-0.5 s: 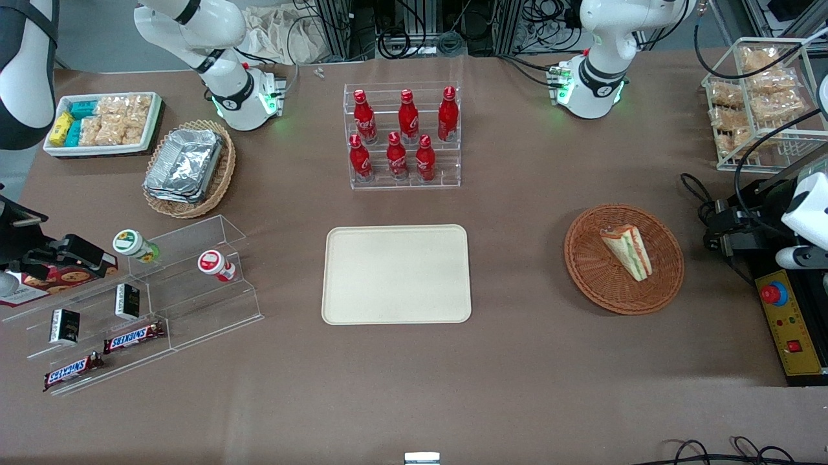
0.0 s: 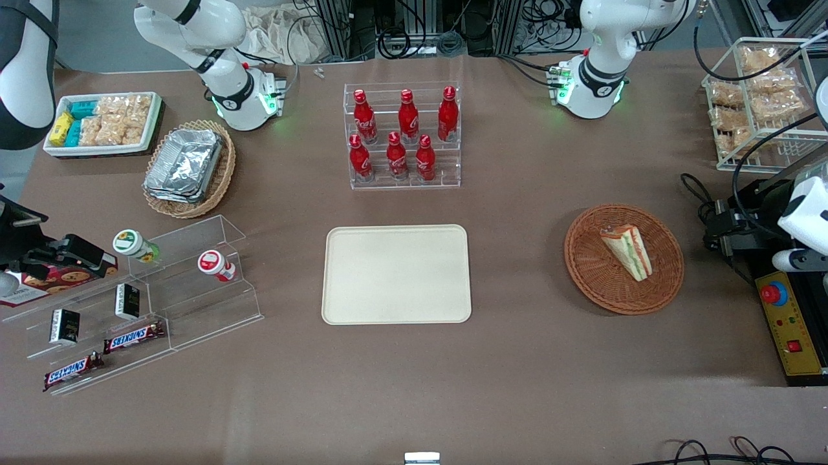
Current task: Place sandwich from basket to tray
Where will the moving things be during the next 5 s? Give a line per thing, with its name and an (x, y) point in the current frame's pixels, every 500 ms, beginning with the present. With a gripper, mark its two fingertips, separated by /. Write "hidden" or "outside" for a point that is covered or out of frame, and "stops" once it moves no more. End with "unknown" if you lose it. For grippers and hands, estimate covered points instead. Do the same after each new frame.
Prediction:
wrapped triangular sandwich: (629, 252) (629, 252) (629, 252) (629, 252) (629, 252) (633, 251) (638, 251) (594, 248) (548, 245) (503, 256) (469, 271)
gripper: (709, 237)/(759, 234) (683, 244)/(726, 232) (653, 251)/(680, 226) (635, 244)/(658, 219) (622, 247)/(645, 224) (619, 247)/(634, 230) (628, 244)/(636, 236) (652, 218)/(658, 213) (564, 206)/(573, 202) (481, 238)/(488, 237) (458, 257)/(465, 256)

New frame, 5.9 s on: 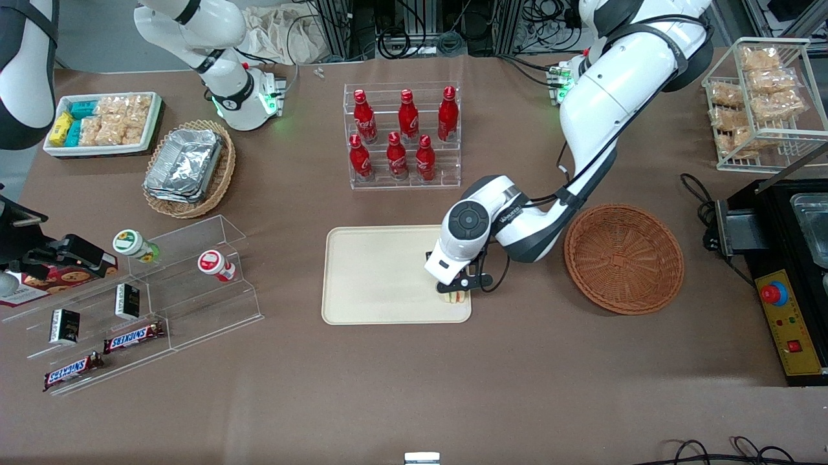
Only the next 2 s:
gripper: (441, 266)/(465, 262) (461, 280)/(498, 269) (548, 275)/(591, 260) (647, 243)/(695, 236) (706, 220)/(756, 217)

